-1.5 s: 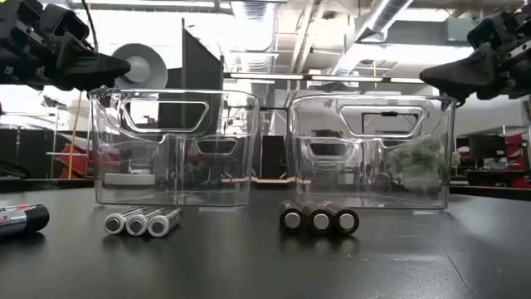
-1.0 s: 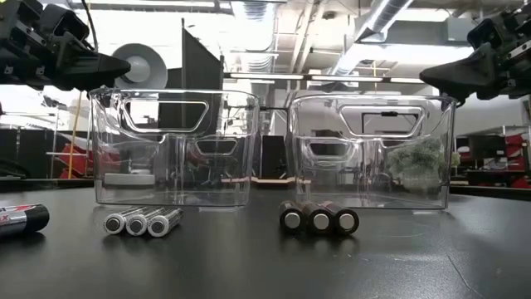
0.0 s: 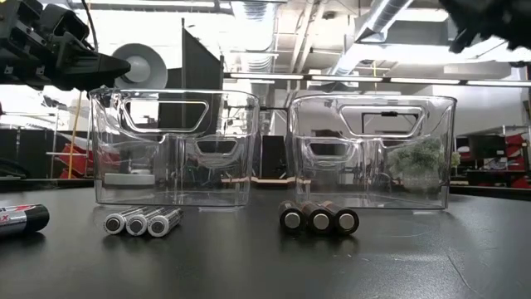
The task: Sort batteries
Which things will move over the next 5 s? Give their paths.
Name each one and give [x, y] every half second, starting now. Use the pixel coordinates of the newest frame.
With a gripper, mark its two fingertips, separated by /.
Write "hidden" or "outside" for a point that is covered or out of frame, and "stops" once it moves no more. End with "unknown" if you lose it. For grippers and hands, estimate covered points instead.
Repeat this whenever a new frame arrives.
black and copper AA battery: [339, 217] [339, 217] [339, 217] [339, 217] [339, 217] [339, 217] [339, 217] [345, 217] [356, 218] [364, 218] [362, 218]
right gripper: [433, 0]/[438, 0] outside outside outside outside [298, 64]/[373, 71] [307, 165]/[383, 188] [314, 186]/[384, 212] [326, 202]/[391, 226] [340, 210]/[396, 228] [340, 214]/[388, 227]

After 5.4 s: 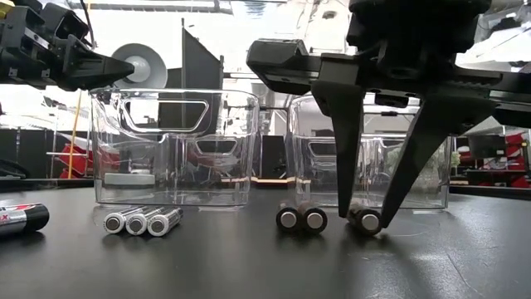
black and copper AA battery: [364, 218] [368, 218] [357, 218] [351, 212] [338, 182] hidden hidden hidden hidden hidden hidden
black and copper AA battery: [312, 217] [327, 217] [318, 217] stops
right gripper: [343, 218]/[384, 228] [349, 226]/[383, 234] [337, 224]/[373, 231] [331, 218]/[368, 224] [320, 189]/[356, 194] outside outside outside outside outside outside

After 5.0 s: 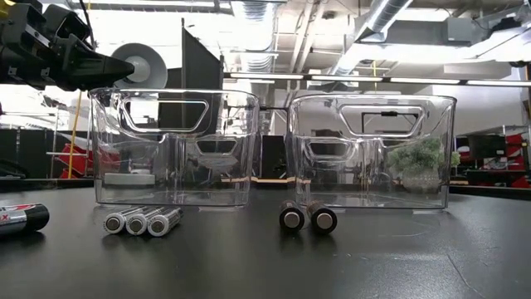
black and copper AA battery: hidden hidden hidden hidden hidden [261, 32] [269, 180] [234, 214] [196, 239] [159, 265] [183, 270]
right gripper: outside outside outside outside outside [250, 27]/[256, 30] [286, 49]/[290, 51] [276, 46]/[281, 49] [262, 40]/[268, 46] [248, 35]/[255, 43] [209, 155]/[312, 182]

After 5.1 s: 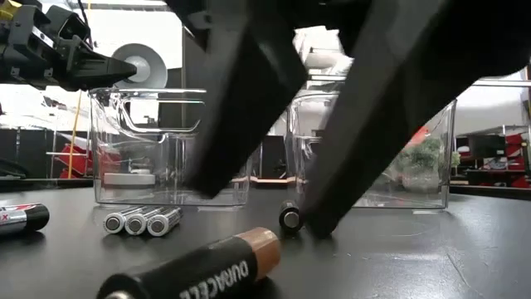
black and copper AA battery: [192, 272] [222, 277] [197, 282] [244, 51] hidden [280, 12] [321, 50] [356, 98] [360, 132] [350, 174] [345, 196]
right gripper: [199, 192]/[318, 232] [206, 272]/[319, 297] [192, 266]/[257, 297] [236, 44]/[260, 55] outside [275, 13]/[282, 17] [316, 51]/[324, 54] [350, 99]/[358, 101] [356, 132]/[364, 134] [348, 142]/[361, 142] [339, 132]/[360, 132]

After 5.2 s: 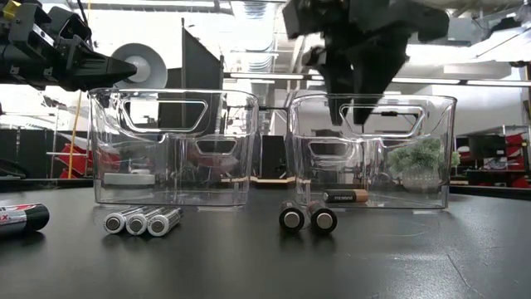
black and copper AA battery: [321, 217] [321, 217] [321, 217] [321, 217] [328, 217] [336, 217] [309, 215] [249, 209] [203, 205] [212, 206] [207, 207]
black and copper AA battery: [290, 216] [290, 216] [290, 216] [290, 216] [287, 216] [288, 216] [269, 214] [210, 209] [161, 203] [137, 202] [130, 202]
clear plastic bin: [173, 148] [173, 148] [173, 148] [173, 148] [173, 148] [173, 148] [173, 148] [172, 148] [167, 148] [174, 147] [198, 146]
left gripper: [137, 71]/[134, 67] [137, 71]/[134, 67] [136, 70]/[133, 67] [130, 67]/[128, 64] [125, 64]/[122, 61] [125, 66]/[123, 63] stops
right gripper: [336, 125]/[359, 125] [314, 53]/[344, 49] [296, 58]/[346, 59] [300, 141]/[358, 156] [304, 192]/[361, 211] [310, 219]/[357, 236] [308, 216]/[344, 228] [268, 194]/[302, 208] [204, 169]/[230, 187] [196, 171]/[218, 188] [196, 192]/[221, 214]

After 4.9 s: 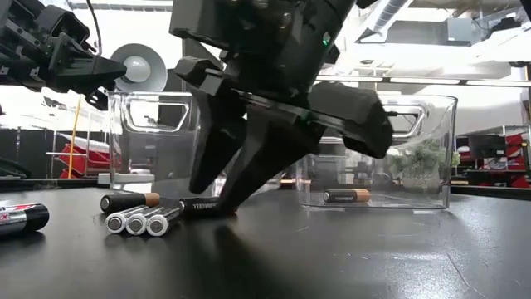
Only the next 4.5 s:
clear plastic bin: [196, 146] [207, 145] [204, 146] stops
left gripper: [127, 70]/[124, 66] [127, 70]/[124, 66] [127, 70]/[124, 66] [127, 70]/[124, 66] [110, 51]/[107, 47] [85, 23]/[81, 18] outside outside [105, 171]/[83, 168] [129, 200]/[121, 191]
right gripper: [196, 192]/[222, 214] [197, 192]/[217, 213] [182, 172]/[217, 199] [168, 152]/[217, 184] [160, 87]/[199, 107] [158, 0]/[193, 4] outside outside outside outside

